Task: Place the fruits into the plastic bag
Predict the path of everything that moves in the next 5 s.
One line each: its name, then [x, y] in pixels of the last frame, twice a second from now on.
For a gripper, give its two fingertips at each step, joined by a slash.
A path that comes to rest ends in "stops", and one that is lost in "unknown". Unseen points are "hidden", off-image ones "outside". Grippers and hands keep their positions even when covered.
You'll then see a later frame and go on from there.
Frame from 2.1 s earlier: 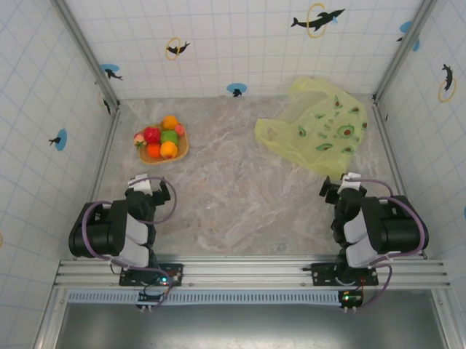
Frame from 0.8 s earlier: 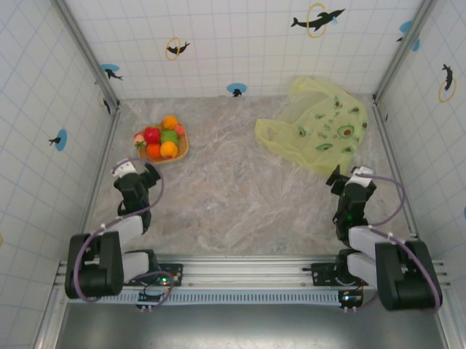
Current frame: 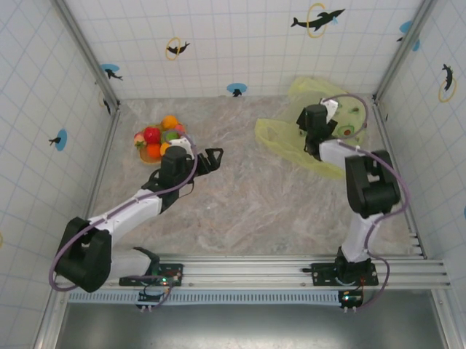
yellow-green plastic bag: [318, 129] [317, 128] [316, 129] [312, 151] [290, 171] [290, 176] [286, 180] [288, 180] [289, 179] [288, 174] [281, 163]
robot's left gripper: [202, 157]/[221, 150] [207, 162]/[227, 157] [207, 163]/[227, 159] [205, 159]/[227, 159] [237, 146]/[257, 160] [248, 157]/[248, 157] [255, 155]/[255, 155] [255, 156]/[255, 156] [255, 157]/[255, 157] [245, 157]/[245, 157] [228, 159]/[231, 159]
robot's right gripper: [308, 111]/[327, 119] [305, 106]/[320, 112] [316, 117]/[316, 117] [314, 132]/[314, 132] [284, 150]/[284, 150] [284, 155]/[284, 155] [272, 160]/[283, 155] [263, 179]/[283, 171] [268, 173]/[288, 169] [291, 160]/[291, 160] [286, 142]/[286, 142]

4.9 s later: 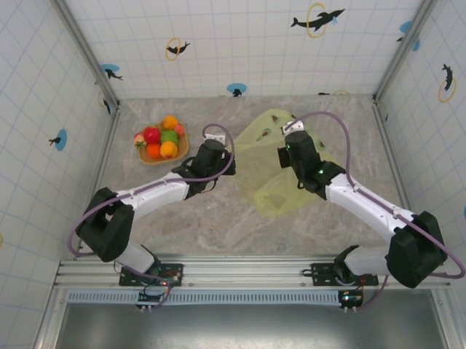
yellow-green plastic bag: [282, 162] [280, 167] [273, 168] [270, 169] [269, 169] [269, 169] [269, 169] [269, 169] [270, 168] [270, 168] [260, 175]
red apple: [152, 135] [152, 135] hidden hidden [152, 136] [153, 136] [153, 136] [171, 147] [202, 167] [233, 187] [242, 175]
robot's left gripper: [232, 157]/[233, 157] [220, 155]/[240, 158] [162, 140]/[183, 131] [137, 130]/[159, 122] [141, 132]/[163, 127] [144, 132]/[163, 129] [146, 133]/[161, 130] [145, 126]/[158, 123] [196, 156]/[207, 154] [228, 181]/[239, 183] [238, 167]/[249, 169]
robot's right gripper: [289, 142]/[289, 142] [285, 148]/[285, 148] [278, 150]/[278, 150] [274, 151]/[274, 151] [273, 152]/[273, 152] [273, 152]/[273, 152] [273, 151]/[273, 151] [273, 151]/[273, 151] [272, 146]/[272, 146] [268, 149]/[268, 149] [262, 151]/[262, 151]

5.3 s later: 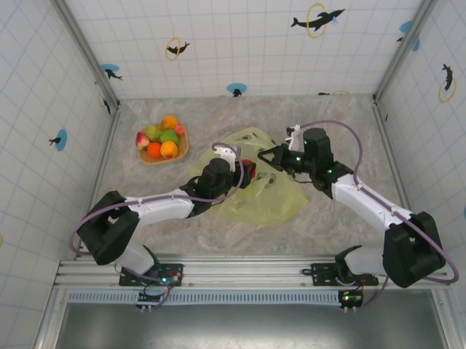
yellow-green plastic bag: [254, 180] [262, 181] [269, 182] [274, 182] [272, 181] [269, 180] [269, 175] [268, 170] stops
red apple: [247, 169] [252, 173] [256, 178] [259, 181] [259, 180] [259, 179] [273, 176] [287, 173] stops
robot's left gripper: [243, 163]/[254, 165] [251, 171]/[264, 173] [248, 168]/[264, 170] [226, 186]/[242, 189] [226, 203]/[236, 203] [243, 194]/[243, 194] [244, 188]/[245, 188] [216, 187]/[232, 188] [163, 156]/[184, 148] [155, 142]/[177, 137] [160, 143]/[181, 143]
robot's right gripper: [258, 155]/[258, 155] [256, 157]/[256, 157] [267, 162]/[267, 162] [271, 167]/[271, 167] [271, 166]/[271, 166] [278, 158]/[278, 158] [287, 154]/[287, 154] [282, 150]/[282, 150] [280, 147]/[280, 147] [277, 150]/[277, 150] [276, 151]/[276, 151]

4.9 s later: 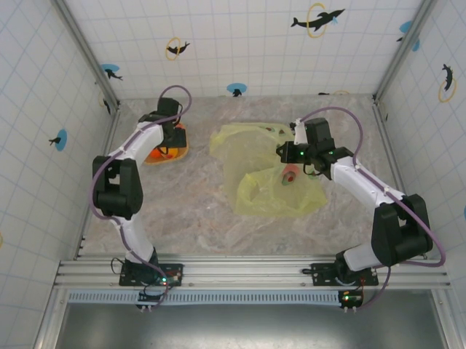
red apple: [290, 172] [290, 172] [290, 172] [291, 172] [291, 172] [291, 172] [291, 172] [289, 174] [285, 179] [280, 184] [280, 186]
yellow-orange fruit: [169, 150] [169, 150] [168, 150] [168, 150] [168, 150] [169, 149] [190, 171] [206, 188] hidden hidden hidden
robot's left gripper: [159, 144]/[180, 142] [161, 144]/[181, 145] [162, 144]/[182, 146] [161, 145]/[180, 149] [161, 145]/[179, 150] [165, 145]/[179, 149] [174, 159]/[190, 161] [218, 174]/[232, 176] [243, 159]/[255, 161] [259, 161]/[272, 162] [259, 156]/[277, 158]
robot's right gripper: [276, 151]/[276, 151] [276, 152]/[276, 152] [276, 152]/[276, 152] [276, 152]/[276, 152] [276, 152]/[276, 152] [276, 152]/[276, 152] [277, 152]/[277, 152] [276, 156]/[276, 156] [270, 152]/[270, 152] [267, 154]/[267, 154] [274, 162]/[274, 162]

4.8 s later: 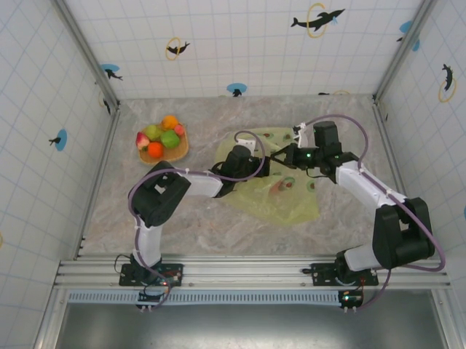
red apple: [277, 187] [283, 186] [285, 185] [288, 184] [292, 182] stops
yellow-orange fruit: hidden [266, 167] [267, 168] [270, 169] [274, 169] stops
robot's left gripper: [260, 160]/[276, 161] [253, 157]/[270, 162] [219, 191]/[238, 193] [244, 188]/[244, 188] [247, 182]/[251, 183] [206, 173]/[224, 174] [149, 158]/[169, 150] [145, 160]/[165, 154] [146, 156]/[165, 152] stops
robot's right gripper: [271, 157]/[271, 157] [278, 157]/[278, 157] [278, 158]/[278, 158] [281, 151]/[281, 151] [291, 146]/[291, 146] [283, 145]/[283, 145] stops

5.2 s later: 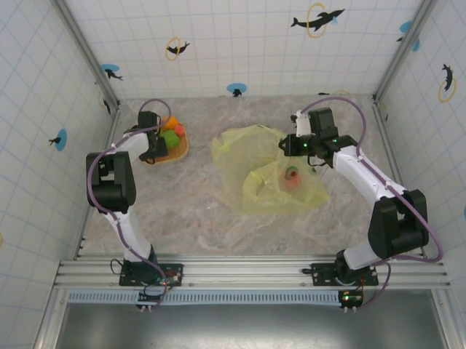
yellow-green plastic bag: [267, 171] [267, 171] [267, 171] [269, 173] [271, 175] [270, 173] [272, 173] [278, 176] [275, 176] [271, 176] [271, 175]
red apple: [293, 182] [293, 182] [293, 181] [293, 181] [294, 181] [294, 183] [297, 184] [303, 181] stops
yellow-orange fruit: [275, 169] [275, 169] [275, 169] [276, 168] [275, 168] [273, 167] [277, 168] [285, 169] [288, 171] stops
dark orange tangerine: hidden hidden [185, 161] [235, 170] [256, 157] [262, 159] [261, 163] stops
robot's left gripper: [149, 155]/[162, 152] [149, 158]/[160, 155] [183, 172]/[194, 171] [231, 176]/[241, 181] [249, 161]/[260, 166] [255, 157]/[270, 163] [250, 157]/[265, 163] [238, 160]/[254, 166] [216, 151]/[232, 156] [139, 144]/[157, 135] [134, 146]/[151, 136]
robot's right gripper: [279, 145]/[279, 145] [279, 145]/[279, 145] [280, 145]/[280, 145] [278, 151]/[278, 151] [276, 154]/[276, 154] [275, 149]/[275, 149] [280, 149]/[280, 149] [281, 155]/[281, 155] [275, 158]/[275, 158] [273, 154]/[273, 154] [272, 155]/[272, 155]

